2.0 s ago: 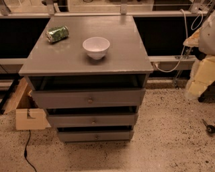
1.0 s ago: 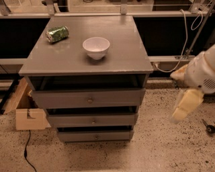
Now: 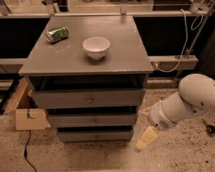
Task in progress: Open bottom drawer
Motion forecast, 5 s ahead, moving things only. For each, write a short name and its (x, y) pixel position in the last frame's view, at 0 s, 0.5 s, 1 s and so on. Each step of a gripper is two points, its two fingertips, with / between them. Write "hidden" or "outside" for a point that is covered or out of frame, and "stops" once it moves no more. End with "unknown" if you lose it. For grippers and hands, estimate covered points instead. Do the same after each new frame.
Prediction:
robot gripper with yellow fingers: (140, 112)/(137, 150) (132, 122)/(130, 157) (121, 132)/(120, 167) (114, 136)/(113, 168) (113, 139)/(113, 171) (113, 140)/(113, 171) (112, 140)/(113, 170) (112, 140)/(112, 168) (111, 137)/(112, 166) (110, 132)/(112, 159) (110, 128)/(111, 153)

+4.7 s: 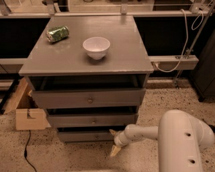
gray drawer with round knob: (95, 134) (95, 134) (95, 134) (95, 134) (95, 134) (95, 136) (95, 137) (95, 138) (95, 138) (95, 138) (95, 141)
robot gripper with yellow fingers: (110, 130)/(112, 156) (110, 127)/(111, 152) (111, 126)/(110, 150) (112, 126)/(110, 147) (112, 127)/(110, 140) (112, 127)/(110, 144) (113, 126)/(110, 147) (113, 126)/(111, 151) (113, 129)/(112, 154) (113, 133)/(112, 153) (114, 139)/(113, 153)

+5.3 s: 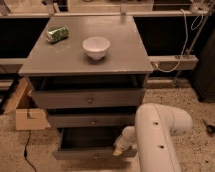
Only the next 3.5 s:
gray drawer with round knob: (95, 144) (95, 146) (95, 147) (95, 148) (94, 150) stops
robot gripper with yellow fingers: (114, 144)/(114, 155) (115, 149)/(114, 159) (115, 151)/(114, 161) (115, 153)/(114, 163) (115, 156)/(114, 165) (116, 156)/(115, 166) (116, 157)/(115, 167) (119, 154)/(118, 169)

